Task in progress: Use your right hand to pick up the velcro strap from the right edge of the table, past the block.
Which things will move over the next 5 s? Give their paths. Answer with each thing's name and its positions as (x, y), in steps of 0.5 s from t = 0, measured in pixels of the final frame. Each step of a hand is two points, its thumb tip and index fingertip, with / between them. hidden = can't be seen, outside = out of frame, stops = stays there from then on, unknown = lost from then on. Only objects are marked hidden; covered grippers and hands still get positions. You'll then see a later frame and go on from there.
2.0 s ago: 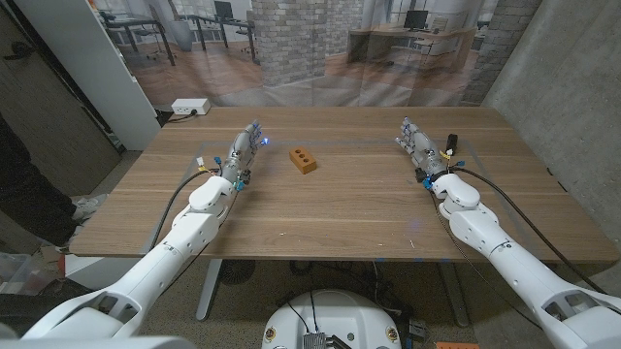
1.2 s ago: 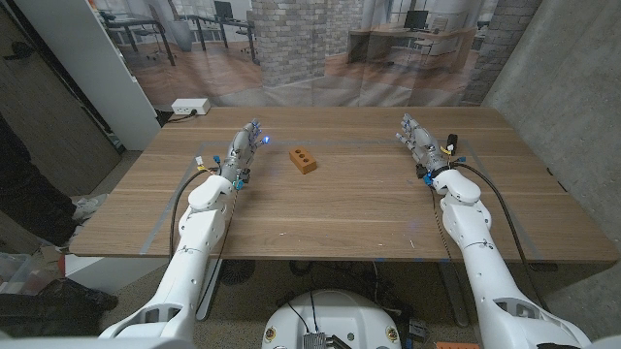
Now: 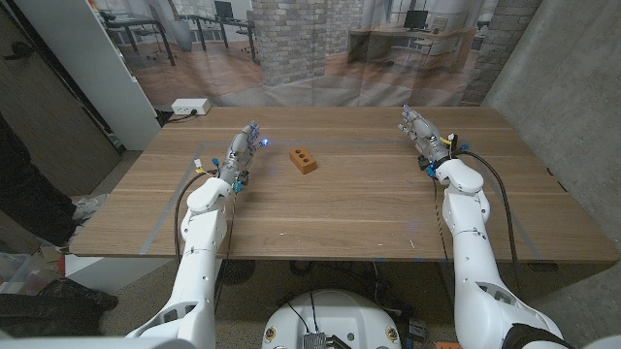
right hand: (399, 126)/(405, 107) (402, 120)/(406, 101) (405, 115)/(407, 96) (409, 110)/(408, 92) (414, 105)/(411, 89) (418, 104)/(413, 89) (422, 104)/(414, 90) (426, 104)/(417, 92) (429, 104)/(419, 94) (431, 104)/(420, 97) (433, 106)/(423, 101)

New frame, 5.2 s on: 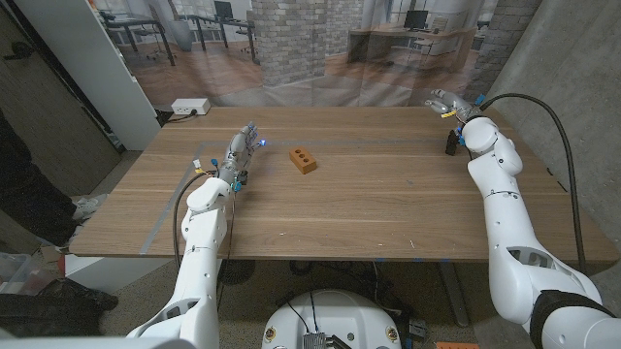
right hand: (434, 108)/(425, 103) (437, 111)/(428, 106) (439, 112)/(430, 108) (442, 116)/(432, 111) (446, 119)/(435, 114) (449, 121)/(438, 117) (453, 123)/(441, 120) (456, 126)/(445, 123) (457, 130)/(449, 127) (458, 134)/(452, 131) (457, 136)/(455, 133)

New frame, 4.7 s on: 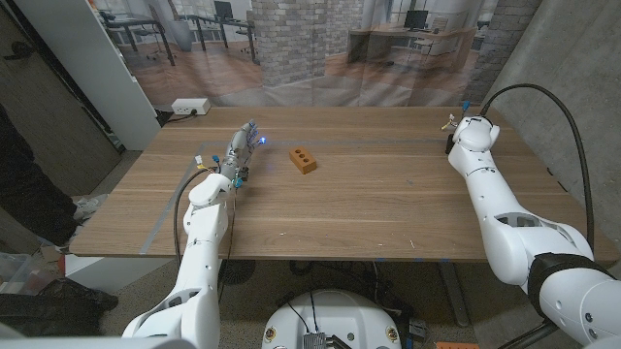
robot's right hand: (452, 123) (453, 127) (453, 130) (452, 133) (451, 137) (451, 139) (454, 141) (456, 142) (457, 140) (458, 135) (459, 129)

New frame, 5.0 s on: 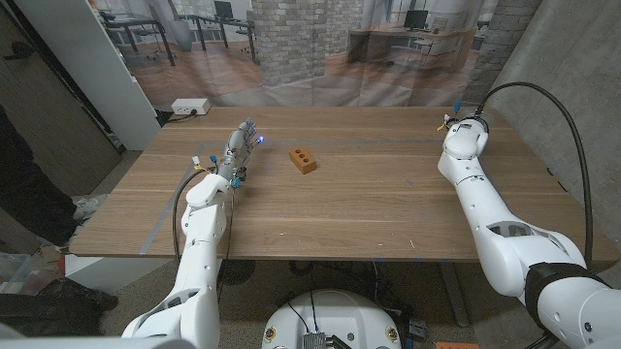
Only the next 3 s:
right hand: (456, 134)/(464, 129) (458, 128)/(466, 123) (459, 123)/(466, 118) (460, 118)/(467, 114) (460, 114)/(467, 109) (457, 110)/(464, 105) (452, 106)/(459, 101)

